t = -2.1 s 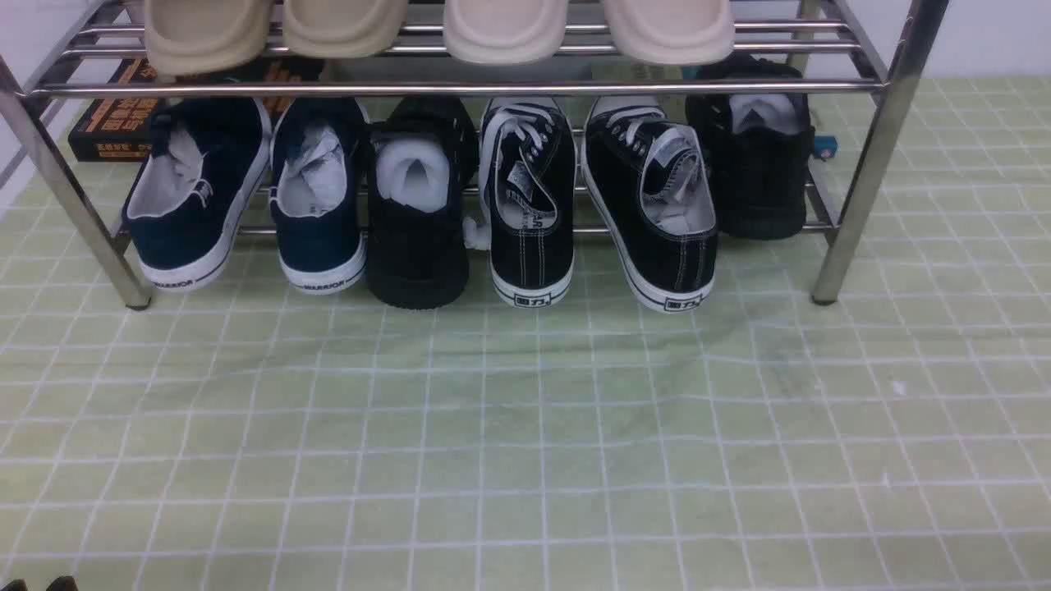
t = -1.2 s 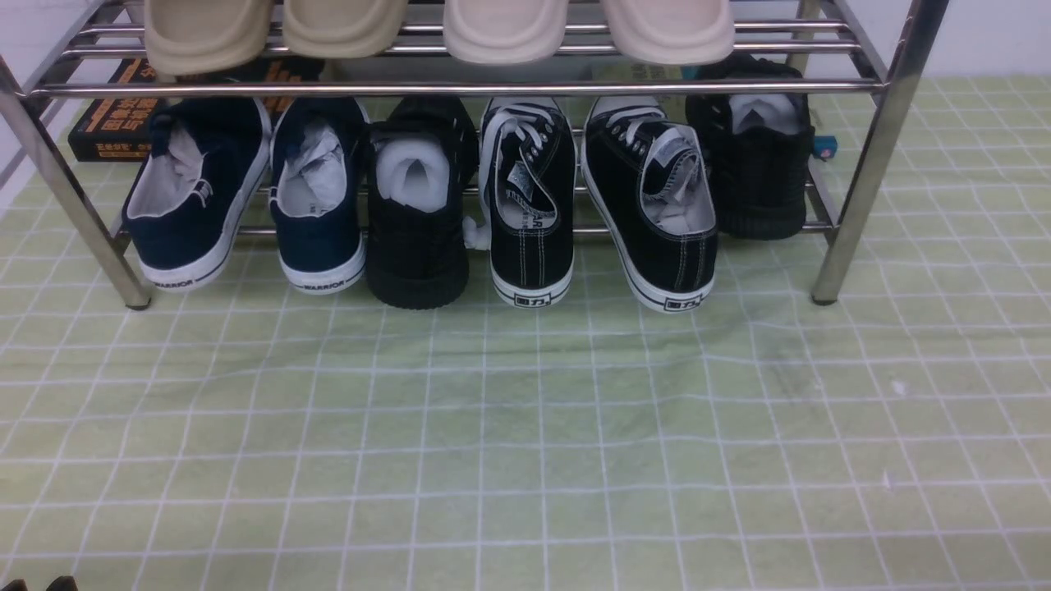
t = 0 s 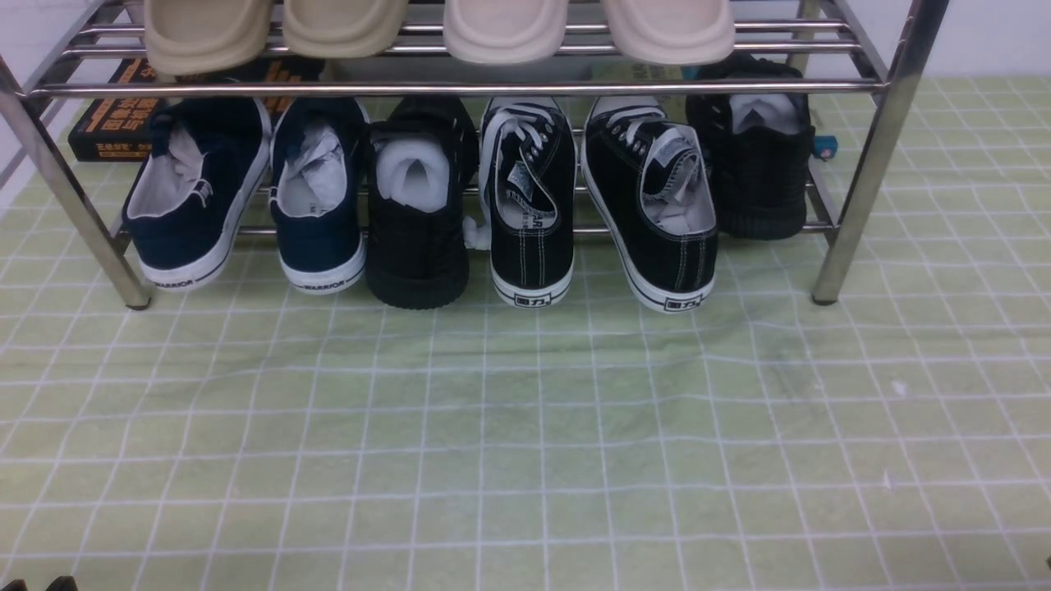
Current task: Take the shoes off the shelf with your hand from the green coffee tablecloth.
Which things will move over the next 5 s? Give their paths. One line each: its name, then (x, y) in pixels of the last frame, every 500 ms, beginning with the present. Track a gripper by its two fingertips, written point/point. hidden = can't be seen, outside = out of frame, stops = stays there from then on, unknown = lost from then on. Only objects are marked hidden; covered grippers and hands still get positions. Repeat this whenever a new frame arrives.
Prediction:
black canvas sneaker with white laces: (650, 200) (650, 200) (650, 200) (650, 200) (650, 200) (650, 200) (678, 205) (730, 269) (548, 451) (484, 447) (492, 447)
robot's right gripper: outside outside (872, 453)/(872, 452) (712, 254)/(720, 251) (622, 212)/(676, 196) (615, 216)/(657, 202) (654, 214)/(656, 213) (737, 239)/(739, 238) (509, 451)/(513, 450) (453, 464)/(458, 462) (460, 455)/(467, 454)

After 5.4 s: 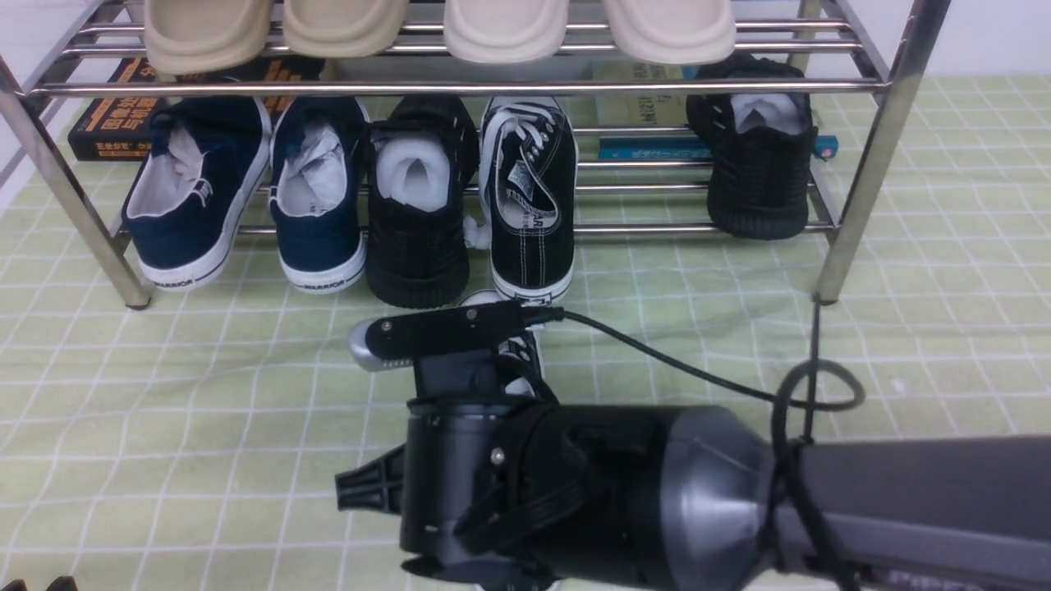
black canvas sneaker with white laces: (529, 197) (529, 197) (529, 197) (529, 197) (529, 197) (575, 249) (625, 306) (631, 349) (632, 385) (615, 432) (614, 435)
robot's right gripper: (450, 468)/(480, 464) (454, 340)/(512, 324) (541, 200)/(546, 199) (472, 212)/(518, 196) (491, 222)/(529, 212) (594, 183)/(596, 182) (705, 327)/(707, 325) (624, 323)/(626, 321) (619, 368)/(622, 365) (585, 492)/(598, 483) (579, 357)/(618, 331)

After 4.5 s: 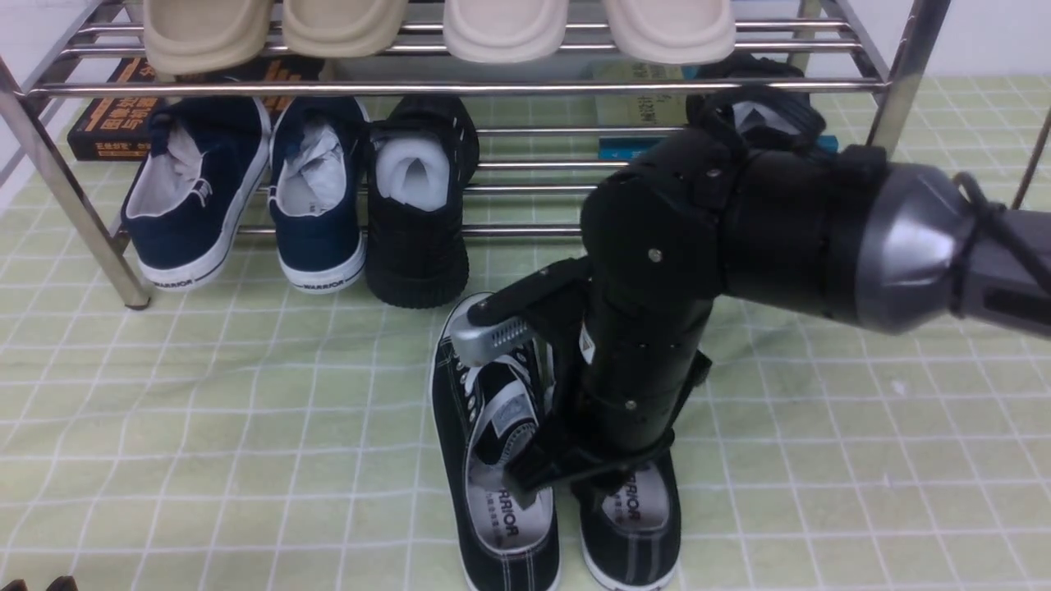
robot's right gripper: (581, 500)/(599, 488) (593, 337)/(627, 313) outside (954, 491)/(955, 490) (952, 506)/(954, 503) (984, 528)/(987, 524) outside outside stops

